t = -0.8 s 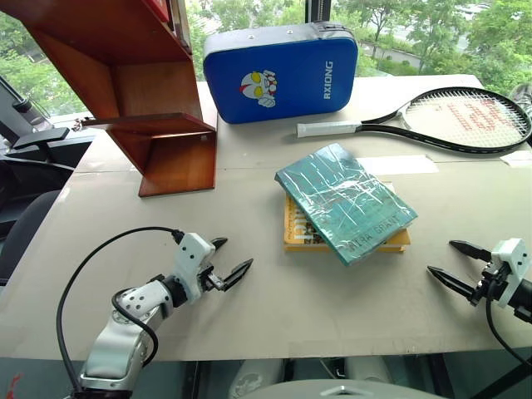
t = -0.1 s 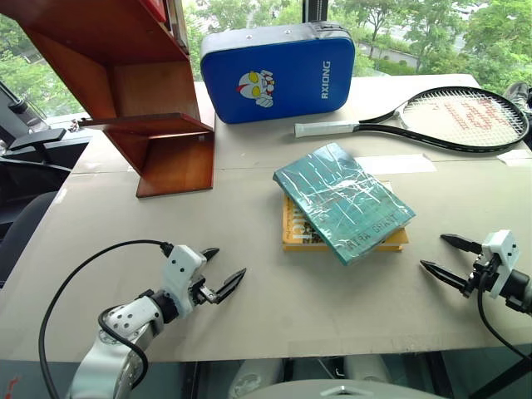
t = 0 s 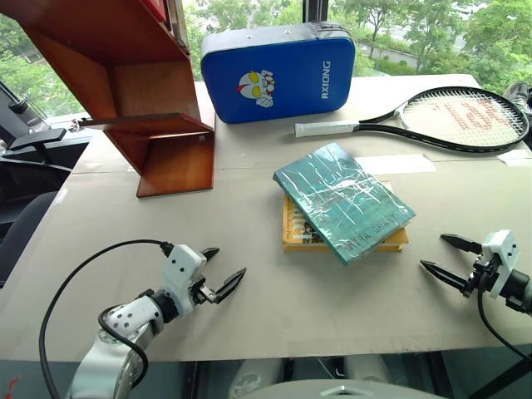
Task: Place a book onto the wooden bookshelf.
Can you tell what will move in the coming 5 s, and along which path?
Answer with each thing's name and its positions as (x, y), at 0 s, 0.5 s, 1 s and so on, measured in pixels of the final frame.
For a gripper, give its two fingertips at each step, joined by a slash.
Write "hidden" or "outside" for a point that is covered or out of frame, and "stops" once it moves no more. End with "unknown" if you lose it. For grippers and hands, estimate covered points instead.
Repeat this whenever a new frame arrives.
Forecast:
teal plastic-wrapped book: (343, 200) (339, 201) (335, 202) (315, 204) (311, 204) (314, 202) (312, 182) (295, 102) (221, 56) (154, 77) (139, 95)
left gripper: (219, 249)/(246, 268) (219, 228)/(242, 256) (219, 207)/(239, 244) (219, 206)/(238, 243) (224, 224)/(248, 241) (283, 221)/(289, 209) (274, 202)/(277, 195) (248, 118)/(253, 121) (176, 66)/(181, 73) (110, 82)/(113, 88) (81, 93)/(84, 101)
right gripper: (441, 236)/(420, 261) (413, 213)/(401, 229) (385, 191)/(383, 196) (360, 194)/(360, 198) (376, 189)/(374, 195) (383, 192)/(372, 229) (393, 178)/(380, 213) (405, 137)/(391, 168) (404, 102)/(396, 129) (395, 91)/(394, 116) (396, 86)/(395, 111)

